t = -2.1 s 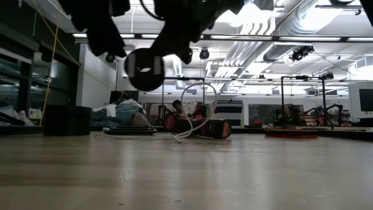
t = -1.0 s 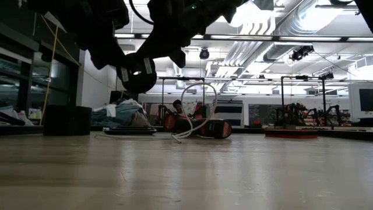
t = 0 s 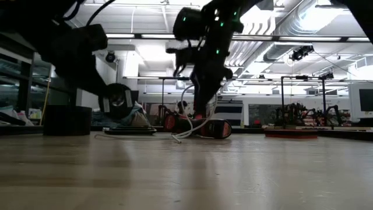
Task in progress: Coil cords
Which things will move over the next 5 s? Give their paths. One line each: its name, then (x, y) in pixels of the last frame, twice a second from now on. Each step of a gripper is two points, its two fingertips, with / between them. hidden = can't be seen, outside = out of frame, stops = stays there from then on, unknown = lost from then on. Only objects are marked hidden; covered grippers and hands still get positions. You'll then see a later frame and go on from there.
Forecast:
black spool: (117, 101) (122, 93) (121, 92) (124, 78) (125, 98) (126, 118) (126, 122) stops
white cord: (188, 117) (184, 121) (181, 125) (172, 121) (176, 114) (180, 107) (185, 109) (189, 112) (192, 116) (195, 124) (197, 127)
robot's left gripper: (110, 98)/(110, 98) (117, 89)/(117, 89) (115, 88)/(115, 88) (118, 72)/(118, 72) (123, 90)/(123, 90) (120, 114)/(120, 114) (117, 120)/(117, 120) stops
robot's right gripper: (198, 111)/(196, 110) (194, 131)/(193, 128) (199, 139)/(197, 136) (197, 105)/(197, 105) (198, 62)/(198, 62) (196, 91)/(196, 91) (204, 98)/(204, 98) (202, 105)/(202, 105) (204, 114)/(204, 114) (200, 125)/(200, 125) (199, 130)/(199, 130)

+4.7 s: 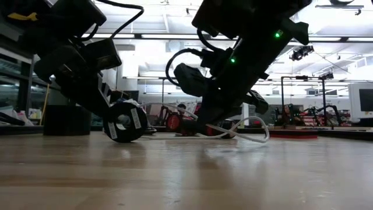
black spool: (125, 122) (126, 122) (127, 122) (127, 122) (128, 122) (133, 122) (139, 122) (140, 122) (134, 106) (125, 83) hidden
white cord: (196, 127) (197, 128) (198, 129) (198, 130) (198, 130) (198, 130) (197, 131) (196, 130) (190, 126) (180, 104) (171, 76)
robot's left gripper: (115, 121)/(114, 121) (116, 121)/(115, 120) (117, 120)/(116, 119) (126, 114)/(123, 111) (122, 118)/(120, 117) (130, 123)/(128, 124) (131, 127)/(130, 127) (133, 126)/(133, 126) (123, 116)/(123, 116) (126, 32)/(126, 31) outside
robot's right gripper: (199, 126)/(199, 126) (199, 135)/(199, 135) (198, 138)/(198, 138) (199, 140)/(199, 140) (199, 141)/(199, 141) (198, 141)/(198, 141) (197, 140)/(197, 140) (193, 138)/(193, 138) (187, 117)/(190, 117) (186, 37)/(194, 44) (201, 38)/(203, 47)

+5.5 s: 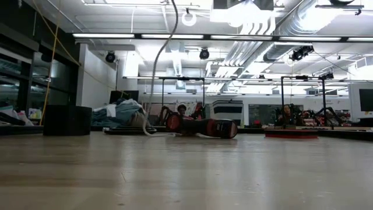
black spool: hidden hidden (138, 1) (153, 1) (162, 0) (165, 0) (169, 0) (173, 0) (173, 0) hidden hidden
white cord: (159, 67) (182, 72) (201, 78) (209, 80) (210, 79) (210, 78) (211, 78) (213, 78) (214, 79) (212, 77) (207, 73)

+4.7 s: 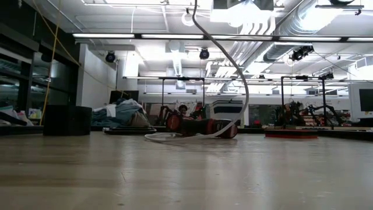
white cord: (213, 76) (204, 71) (205, 71) (206, 71) (208, 70) (206, 69) (200, 67) (192, 64) (188, 63) stops

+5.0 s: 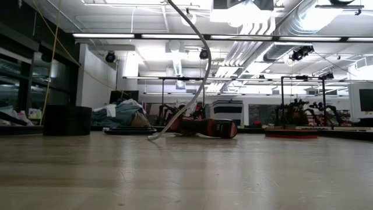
white cord: (186, 62) (188, 63) (193, 65) (193, 65) (195, 65) (193, 65) (193, 64) (195, 65) (195, 66) (210, 77) (214, 82)
robot's right gripper: outside outside outside outside outside outside outside outside outside outside (173, 4)/(173, 4)

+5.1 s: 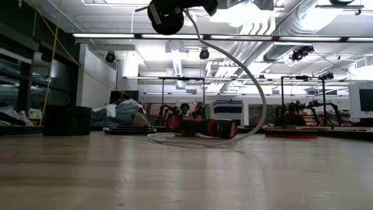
black spool: (166, 16) (164, 17) (163, 14) (163, 15) (163, 16) (163, 16) (163, 15) (163, 14) (158, 8) hidden hidden
white cord: (214, 82) (214, 83) (213, 82) (213, 82) (214, 83) (214, 83) (213, 82) (212, 81) (206, 77) (185, 62) (185, 57)
robot's left gripper: outside (152, 7)/outside (156, 16)/(155, 9) (157, 2)/outside (152, 4)/(151, 1) (152, 10)/(150, 0) (153, 10)/(151, 1) (154, 11)/(154, 10) (147, 11)/(147, 11) outside outside
robot's right gripper: (172, 7)/(172, 7) (170, 8)/(170, 8) (169, 5)/(169, 5) (170, 6)/(170, 6) (170, 7)/(170, 7) (170, 6)/(170, 6) (170, 6)/(170, 6) (170, 5)/(170, 6) outside outside outside

